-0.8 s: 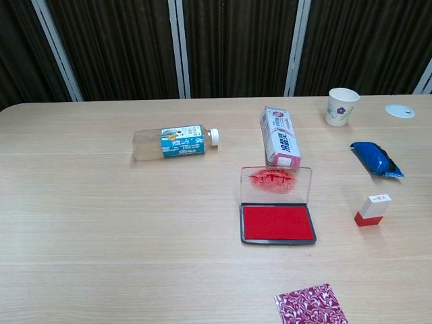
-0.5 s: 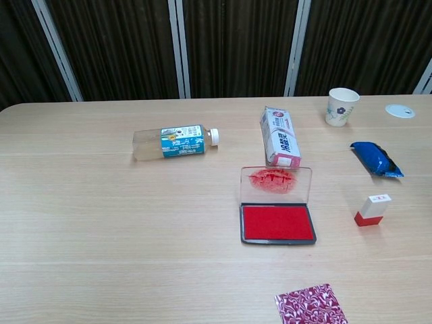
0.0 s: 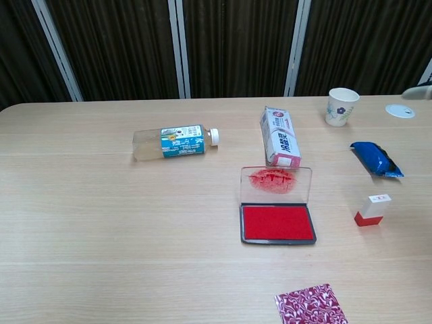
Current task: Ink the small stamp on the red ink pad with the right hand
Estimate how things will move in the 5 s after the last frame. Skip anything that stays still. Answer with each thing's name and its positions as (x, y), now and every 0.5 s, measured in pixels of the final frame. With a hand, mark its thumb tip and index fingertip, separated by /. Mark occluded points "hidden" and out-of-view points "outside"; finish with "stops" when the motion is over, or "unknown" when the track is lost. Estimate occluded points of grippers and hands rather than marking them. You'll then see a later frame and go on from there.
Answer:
small white stamp with red base: (372, 211) (372, 211) (372, 211) (372, 211) (369, 206) (349, 194) (309, 204) (290, 209) (286, 214) (286, 214) (306, 193)
right robot hand: (431, 152)/(403, 95) (393, 214)/(357, 173) (385, 215)/(360, 188) (378, 213)/(363, 195) (373, 205)/(365, 193) (354, 192)/(348, 181) (312, 201)/(305, 190) (291, 206)/(284, 195) (287, 211)/(280, 201) (287, 212)/(280, 202) (308, 191)/(302, 180)

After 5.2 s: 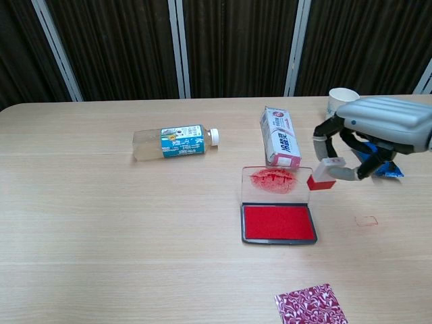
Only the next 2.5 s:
small white stamp with red base: (325, 174) (369, 199) (369, 208) (367, 210) stops
right robot hand: (329, 171)/(323, 160) (371, 196)/(367, 186) (373, 205)/(367, 196) (375, 204)/(367, 195) (391, 193)/(373, 175) (409, 179)/(383, 148)

